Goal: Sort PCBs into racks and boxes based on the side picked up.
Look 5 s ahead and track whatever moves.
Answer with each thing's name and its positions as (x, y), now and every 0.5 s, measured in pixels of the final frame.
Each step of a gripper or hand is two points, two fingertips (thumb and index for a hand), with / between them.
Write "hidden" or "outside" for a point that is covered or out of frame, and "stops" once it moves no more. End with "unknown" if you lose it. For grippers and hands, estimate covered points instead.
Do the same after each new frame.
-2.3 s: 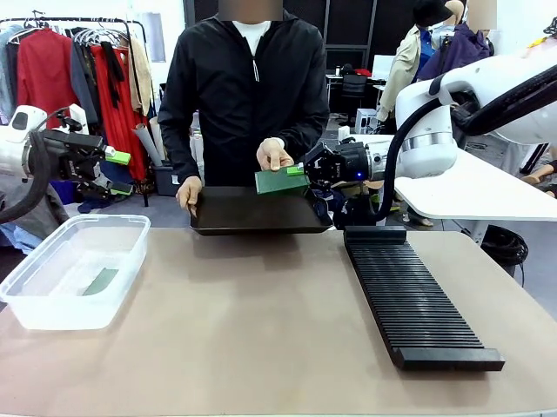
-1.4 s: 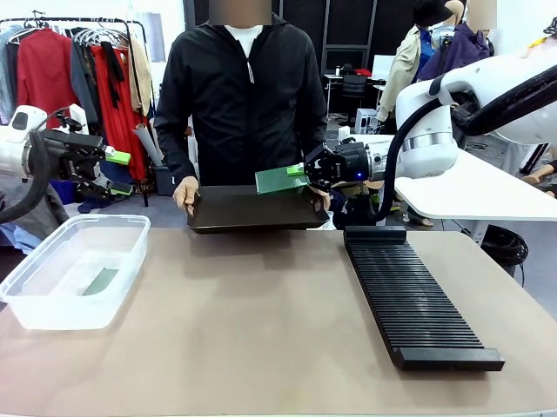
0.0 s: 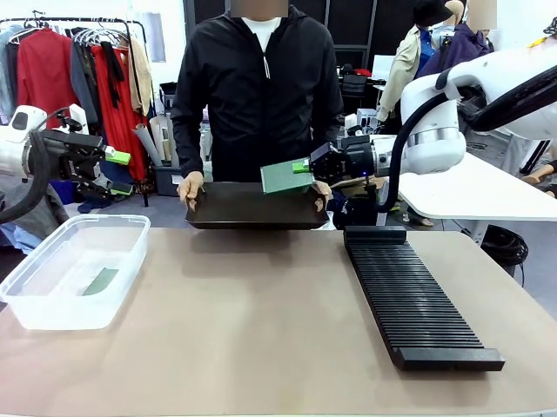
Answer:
green circuit board: (287, 175) (312, 185) (345, 194) (369, 196) (373, 195) (373, 196) (376, 203) (386, 215) (392, 227) (397, 238) (401, 248)
hand on the right: (317, 189)/(328, 202) (323, 190)/(332, 202) (326, 193)/(334, 200) (331, 197)/(335, 201) stops
robot's right gripper: (296, 168)/(296, 168) (320, 178)/(320, 178) (352, 187)/(352, 186) (378, 191)/(378, 190) (382, 190)/(383, 189) (382, 191)/(382, 190) (384, 194)/(384, 194) (394, 208)/(394, 207) (399, 225)/(400, 224) (403, 236)/(403, 236) (409, 243)/(409, 242)

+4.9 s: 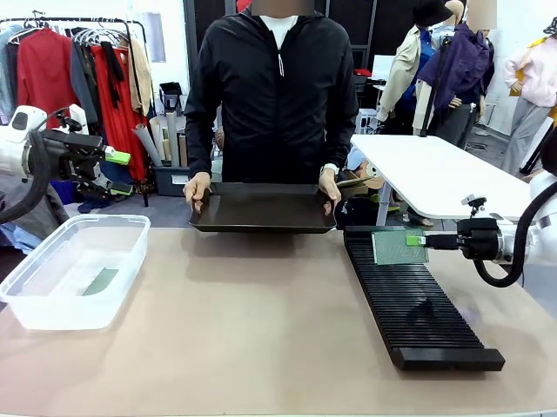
green circuit board: (400, 247) (401, 254) (401, 254) (399, 253) (399, 259) (399, 264) (399, 267) stops
robot's right gripper: (408, 241)/(408, 241) (409, 247)/(409, 247) (409, 247)/(409, 247) (408, 247)/(408, 247) (407, 250)/(407, 250) (407, 258)/(408, 258) (408, 261)/(408, 261) (409, 261)/(409, 262) stops

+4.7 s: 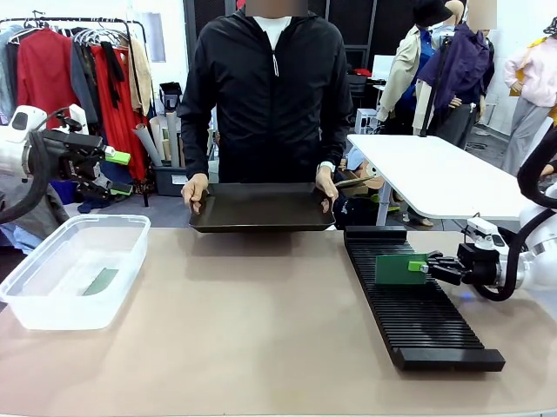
robot's right gripper: (410, 264)/(411, 264) (411, 264)/(411, 264) (411, 267)/(415, 272) (413, 262)/(423, 275) (417, 257)/(430, 273) (417, 257)/(430, 273) (417, 257)/(430, 273) (417, 257)/(430, 273) (417, 257)/(430, 273) (423, 239)/(439, 251) (429, 218)/(450, 226)

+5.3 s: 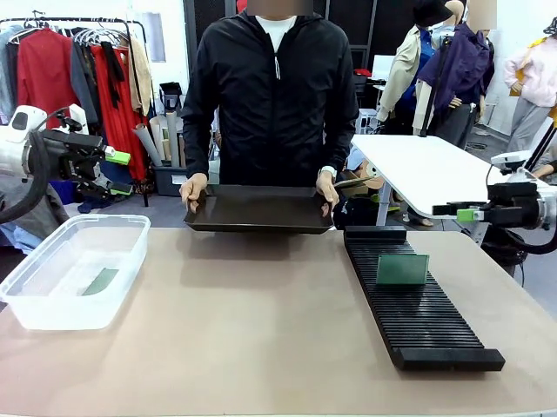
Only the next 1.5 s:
robot's right gripper: (435, 210)/(459, 213) (436, 212)/(453, 198) (430, 210)/(442, 186) (431, 208)/(442, 183)

